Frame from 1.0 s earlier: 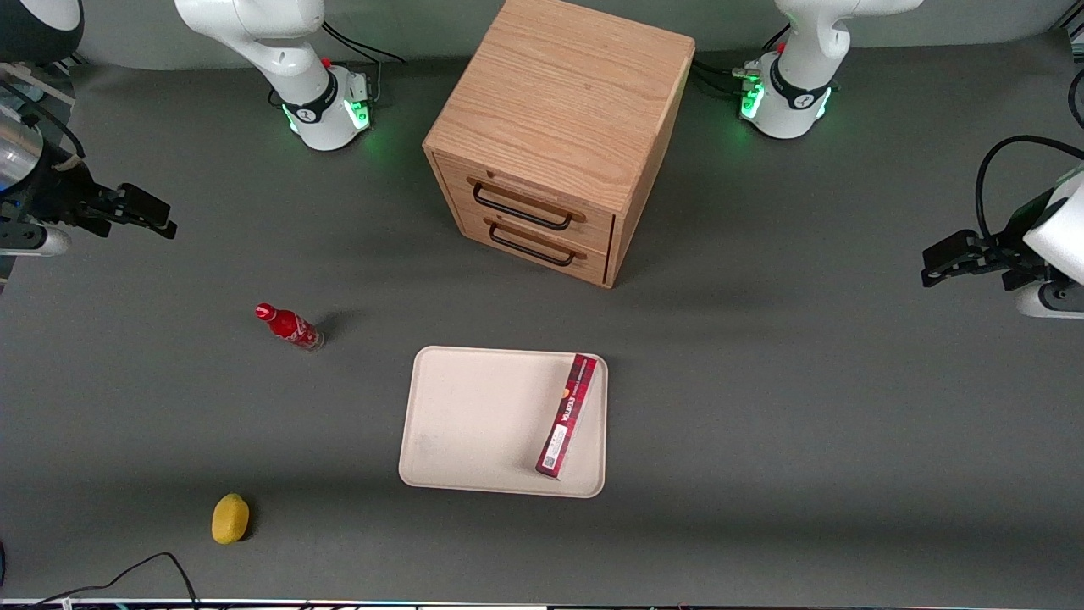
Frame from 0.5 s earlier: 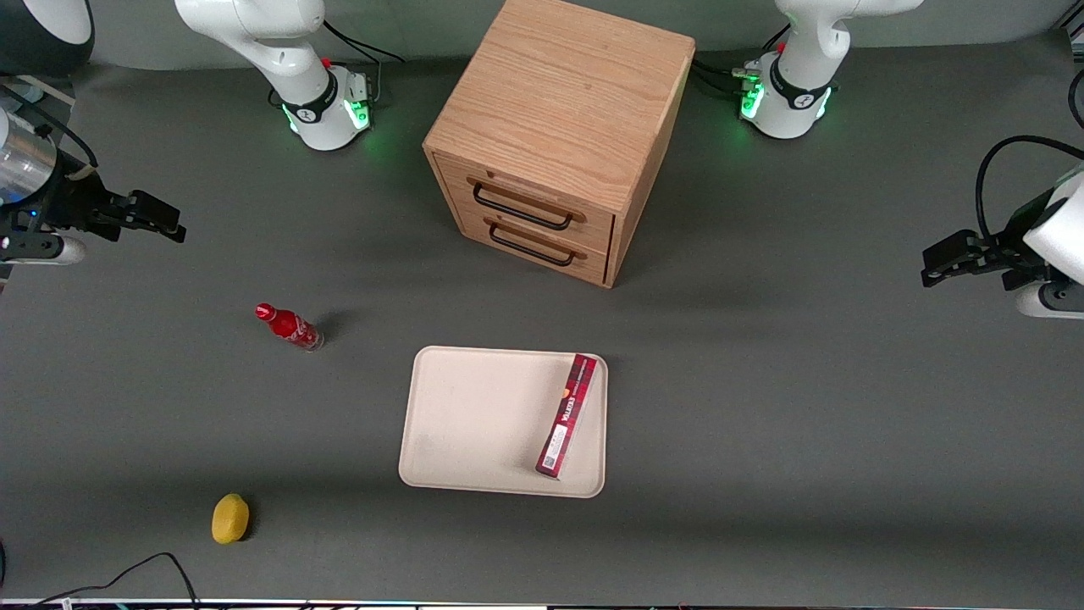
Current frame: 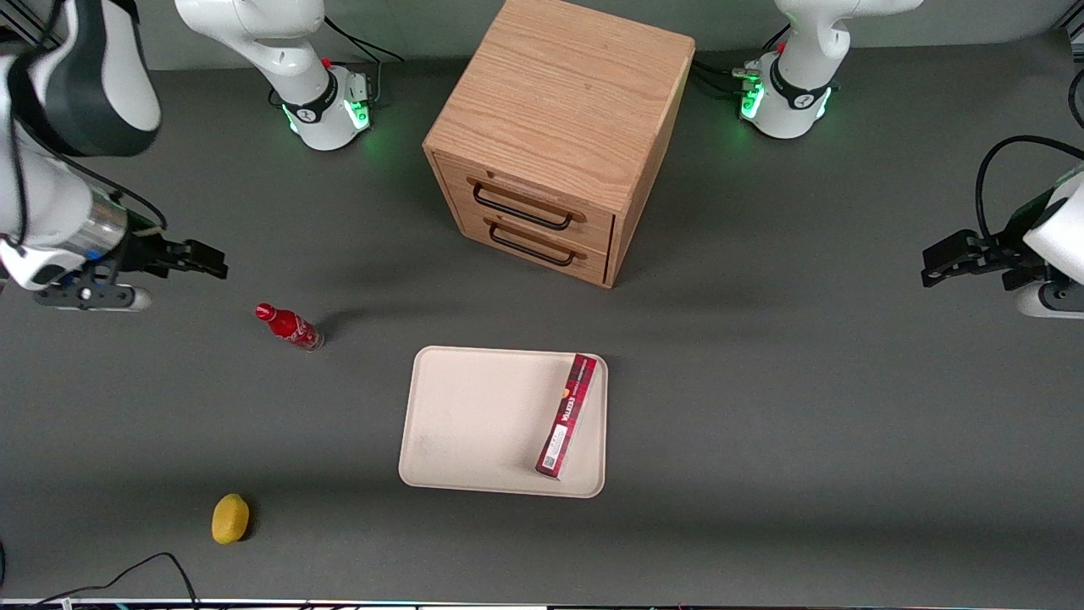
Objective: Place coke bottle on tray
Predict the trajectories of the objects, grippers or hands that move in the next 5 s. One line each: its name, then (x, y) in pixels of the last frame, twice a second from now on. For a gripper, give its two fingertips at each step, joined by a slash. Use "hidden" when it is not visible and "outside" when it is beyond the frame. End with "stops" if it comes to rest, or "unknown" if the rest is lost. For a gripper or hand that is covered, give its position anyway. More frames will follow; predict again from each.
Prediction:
red coke bottle: (291, 327) (291, 327) (291, 327) (291, 327) (291, 327) (290, 326) (279, 317) (218, 275) (176, 263) (317, 358) (381, 405)
gripper: (171, 273)/(225, 274) (228, 309)/(277, 308) (247, 317)/(292, 316) (261, 317)/(290, 316) (263, 317)/(286, 316) (263, 312)/(279, 311) (254, 308)/(270, 306) (181, 260)/(200, 259) (135, 250)/(157, 249) (284, 347)/(304, 350) (363, 405)/(380, 409)

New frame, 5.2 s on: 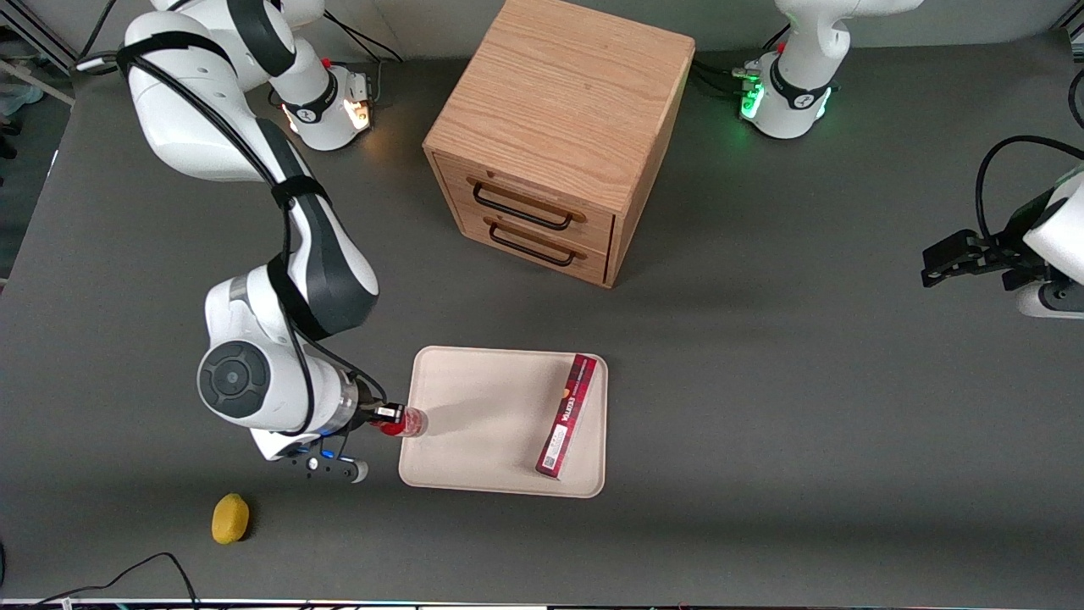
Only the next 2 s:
red coke bottle: (403, 422) (412, 437) stops
gripper: (375, 411)/(392, 415) (386, 426)/(403, 429) (385, 430)/(405, 433) (341, 409)/(392, 422) (229, 297)/(287, 300)

